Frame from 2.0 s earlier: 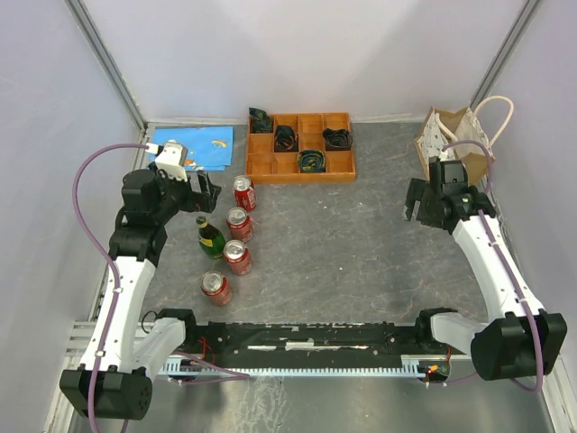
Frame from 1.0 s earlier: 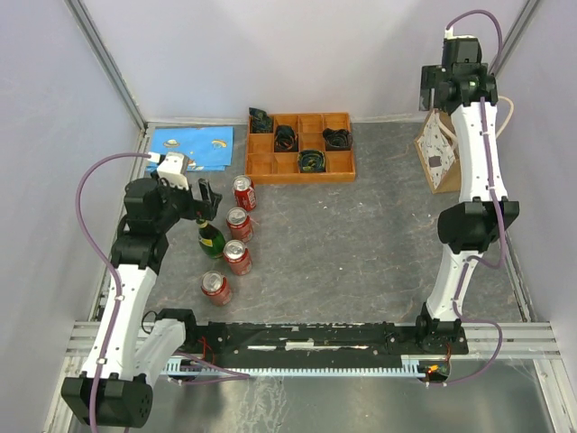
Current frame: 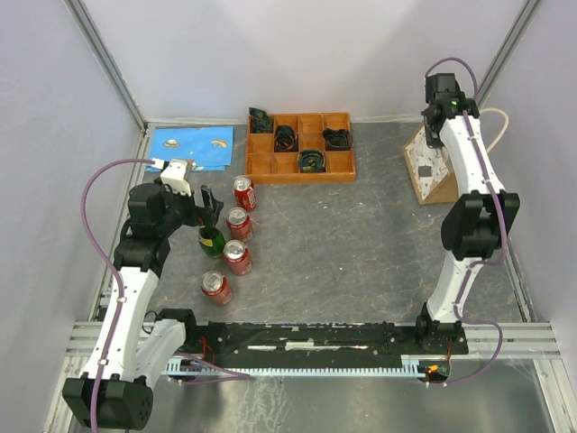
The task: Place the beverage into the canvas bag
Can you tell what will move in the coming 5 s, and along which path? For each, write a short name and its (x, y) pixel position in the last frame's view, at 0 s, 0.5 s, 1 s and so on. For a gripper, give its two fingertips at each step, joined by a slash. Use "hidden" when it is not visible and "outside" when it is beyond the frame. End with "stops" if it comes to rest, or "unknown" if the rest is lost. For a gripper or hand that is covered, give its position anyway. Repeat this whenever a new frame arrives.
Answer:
canvas bag: (443, 161) (415, 201) (389, 241) (361, 245) (333, 240) (328, 238) stops
robot's left gripper: (193, 197)/(222, 203) (198, 198)/(226, 205) (204, 199)/(231, 207) (206, 199)/(233, 207) (207, 199)/(234, 207) (208, 201)/(235, 210) (208, 196)/(235, 206) (208, 169)/(236, 176) (221, 156)/(247, 160) (232, 167)/(257, 171) (228, 175)/(254, 181)
robot's right gripper: (445, 147)/(445, 147) (413, 193)/(413, 193) (380, 228)/(380, 228) (332, 229)/(332, 229) (314, 223)/(314, 223) (302, 227)/(302, 227) (285, 233)/(313, 222) (290, 194)/(327, 187) (344, 201)/(381, 198) (358, 212)/(396, 212) (362, 217)/(400, 218)

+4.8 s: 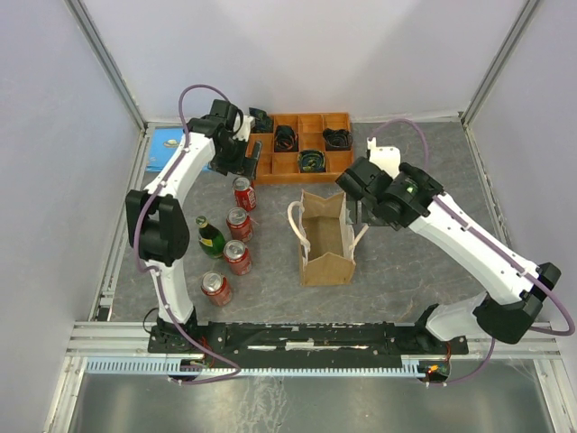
red soda can: (244, 193) (244, 193) (244, 193) (244, 193) (256, 188) (276, 178) (297, 169) (326, 179) (329, 208) (331, 216) (331, 218)
robot's left gripper: (229, 174)/(254, 180) (231, 177)/(256, 184) (231, 184)/(256, 192) (231, 186)/(253, 193) (233, 188)/(252, 194) (235, 171)/(255, 177) (270, 151)/(288, 161) (314, 162)/(328, 180) (325, 196)/(337, 215) (324, 200)/(337, 218) (324, 205)/(337, 222)
robot's right gripper: (360, 215)/(398, 216) (364, 220)/(402, 221) (365, 223)/(402, 224) (368, 225)/(405, 227) (370, 228)/(407, 230) (371, 228)/(408, 231) (371, 225)/(408, 229) (376, 222)/(413, 229) (398, 224)/(436, 235) (408, 226)/(446, 238) (412, 224)/(450, 238)

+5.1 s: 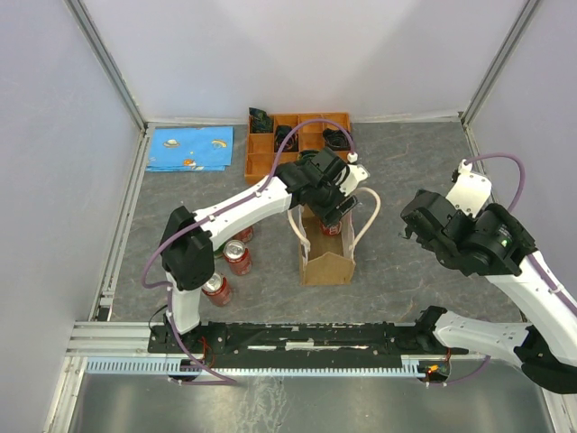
red soda can: (239, 225) (239, 225) (239, 225) (239, 225) (239, 225) (239, 225) (239, 225) (239, 225) (239, 225) (243, 210) (268, 159)
robot's left gripper: (324, 206)/(337, 223) (325, 207)/(339, 223) (327, 208)/(341, 224) (328, 206)/(345, 224) (329, 202)/(347, 221) (313, 177)/(334, 196) (229, 178)/(252, 195) (230, 202)/(249, 220) (230, 209)/(248, 227) (231, 216)/(243, 229) (247, 142)/(264, 156)
robot's right gripper: (412, 224)/(450, 238) (414, 224)/(452, 239) (414, 225)/(452, 241) (412, 226)/(450, 240) (412, 228)/(450, 242) (406, 230)/(445, 241) (387, 224)/(425, 232) (389, 225)/(427, 234) (391, 228)/(429, 237) stops

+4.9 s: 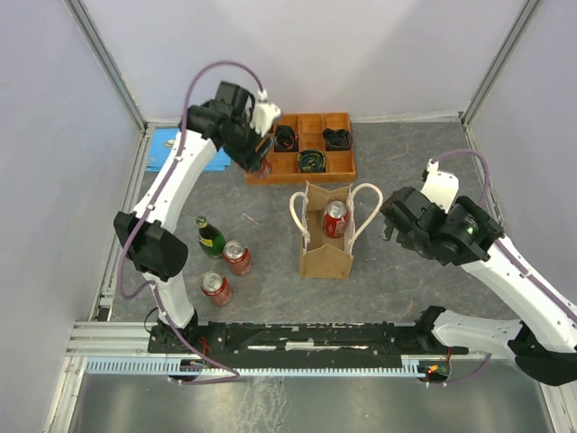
red soda can: (257, 162) (305, 150) (321, 204) (317, 216) (313, 216) stops
robot's left gripper: (244, 155)/(259, 169) (291, 144)/(306, 158) (310, 192)/(322, 207) (308, 201)/(318, 219) (307, 202)/(315, 221) (307, 203)/(315, 221) (308, 208)/(315, 226) (310, 208)/(317, 226) (307, 209)/(316, 231) (304, 205)/(315, 231) (306, 190)/(319, 217)
robot's right gripper: (391, 229)/(429, 239) (389, 229)/(427, 239) (392, 230)/(430, 241) (394, 230)/(431, 242) (395, 232)/(432, 243) (400, 236)/(438, 247) (399, 236)/(437, 247) (402, 237)/(439, 249) (401, 237)/(438, 248) (399, 236)/(437, 248) (395, 236)/(433, 247)

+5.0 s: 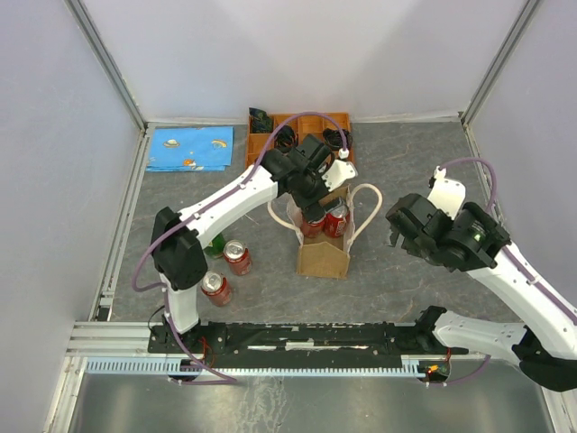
red soda can: (237, 257) (237, 257) (237, 257) (237, 257) (237, 257) (237, 257) (237, 257) (237, 257) (238, 258) (244, 242) (250, 214)
robot's left gripper: (306, 193)/(318, 219) (270, 141)/(293, 166) (201, 170)/(229, 185) (190, 192)/(215, 206) (195, 204)/(217, 219) (224, 224)/(235, 254) (231, 229)/(240, 256) (231, 233)/(239, 260) (232, 245)/(239, 268) (234, 242)/(241, 260) (241, 200)/(251, 219)
robot's right gripper: (396, 236)/(433, 247) (393, 235)/(430, 246) (381, 225)/(418, 233) (361, 209)/(396, 212) (361, 218)/(396, 221) (359, 220)/(394, 223) (361, 221)/(396, 226) (362, 222)/(397, 227) (364, 223)/(399, 229) (367, 224)/(401, 231) (368, 225)/(402, 232)

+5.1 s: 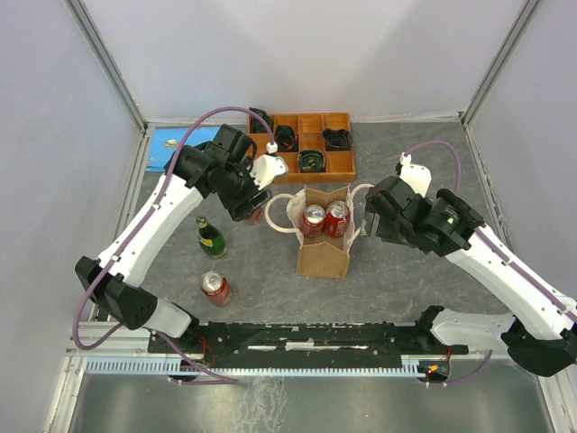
red soda can: (251, 208) (279, 147) (317, 223) (322, 226) (317, 234) (316, 235) (319, 234) (324, 234) (331, 234) (334, 235) (336, 237)
robot's left gripper: (239, 196)/(249, 215) (264, 133)/(279, 155) (309, 206)/(317, 227) (314, 212)/(323, 232) (307, 222)/(316, 242) (308, 221)/(317, 241) (307, 224)/(315, 244) (315, 219)/(323, 239) (323, 223)/(331, 241) (324, 225)/(334, 242) (329, 222)/(340, 239)
robot's right gripper: (368, 226)/(402, 232) (368, 228)/(403, 234) (378, 230)/(413, 238) (381, 233)/(415, 242) (381, 234)/(416, 242) stops

